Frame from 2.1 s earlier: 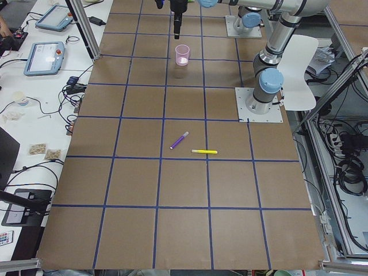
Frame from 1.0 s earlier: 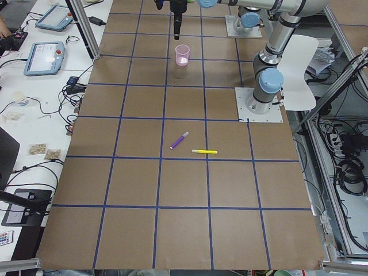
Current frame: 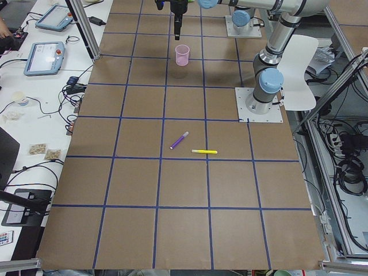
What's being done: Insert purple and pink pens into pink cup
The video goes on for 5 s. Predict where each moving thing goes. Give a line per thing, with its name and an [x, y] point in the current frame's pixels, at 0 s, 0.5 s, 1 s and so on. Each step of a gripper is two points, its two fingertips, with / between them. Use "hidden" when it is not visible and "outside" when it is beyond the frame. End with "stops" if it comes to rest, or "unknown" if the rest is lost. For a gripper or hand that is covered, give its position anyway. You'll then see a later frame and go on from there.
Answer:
pink pen: hidden hidden hidden hidden hidden hidden hidden [182, 7] hidden hidden [166, 12]
robot's left gripper: [177, 40]/[179, 29] [177, 40]/[179, 29] [178, 40]/[179, 29] [178, 40]/[179, 29] [178, 40]/[179, 29] [178, 40]/[179, 29] [180, 52]/[180, 41] [183, 89]/[178, 77] [180, 122]/[171, 110] [175, 138]/[167, 126] [178, 146]/[168, 135]
robot's right gripper: outside outside [181, 3]/outside [185, 9]/[179, 5] [185, 12]/[179, 7] [184, 12]/[180, 8] [185, 12]/[182, 9] [185, 8]/[183, 7] outside outside [170, 7]/[168, 6]

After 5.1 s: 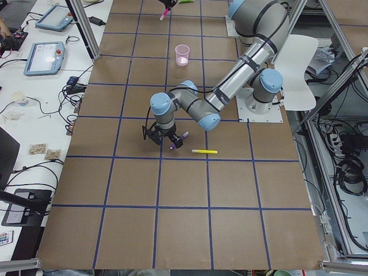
purple pen: [179, 140] [179, 140] [179, 140] [179, 140] [179, 140] [178, 139] [176, 138] [173, 134] [169, 109] [165, 84] [160, 59]
pink pen: [166, 12] [173, 22] [179, 32] [181, 40] [182, 45] [183, 51] stops
robot's left gripper: [177, 147]/[166, 136] [179, 146]/[166, 137] [179, 146]/[167, 137] [180, 146]/[169, 137] [180, 145]/[171, 138] [177, 144]/[173, 140] [174, 141]/[172, 139] [172, 139]/[169, 137] [161, 122]/[159, 120] [156, 94]/[154, 92] [159, 61]/[157, 59]
robot's right gripper: [170, 11]/[168, 10] [175, 22]/[173, 20] [184, 25]/[182, 24] [187, 33]/[185, 32] [188, 37]/[186, 36] [188, 40]/[186, 39] [188, 42]/[183, 40] [186, 28]/[174, 21] [175, 1]/outside outside outside

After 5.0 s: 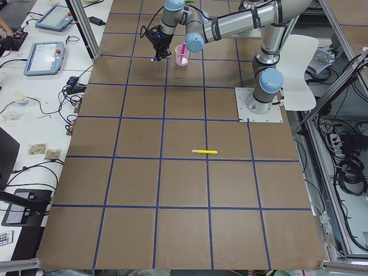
purple pen: [160, 59] [168, 47] [175, 40] [179, 41] [181, 44] [181, 46] [181, 48] [182, 51] [182, 54] [182, 56] [182, 57]
robot's left gripper: [159, 61]/[157, 59] [166, 45]/[164, 43] [174, 41]/[172, 40] [178, 44]/[176, 43] [179, 46]/[178, 45] [179, 47]/[177, 46] [179, 50]/[177, 48] [179, 52]/[177, 51] [184, 53]/[175, 47] [183, 50]/[174, 43] [176, 48]/[168, 40]

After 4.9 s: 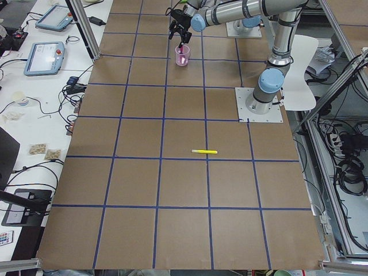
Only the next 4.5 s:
robot's left gripper: [179, 48]/[170, 40] [171, 49]/[163, 40] [172, 48]/[166, 38] [179, 44]/[177, 33] [179, 44]/[180, 32] [174, 42]/[176, 30] [165, 41]/[167, 29] [166, 40]/[169, 28] [170, 40]/[172, 28] [173, 40]/[174, 28]

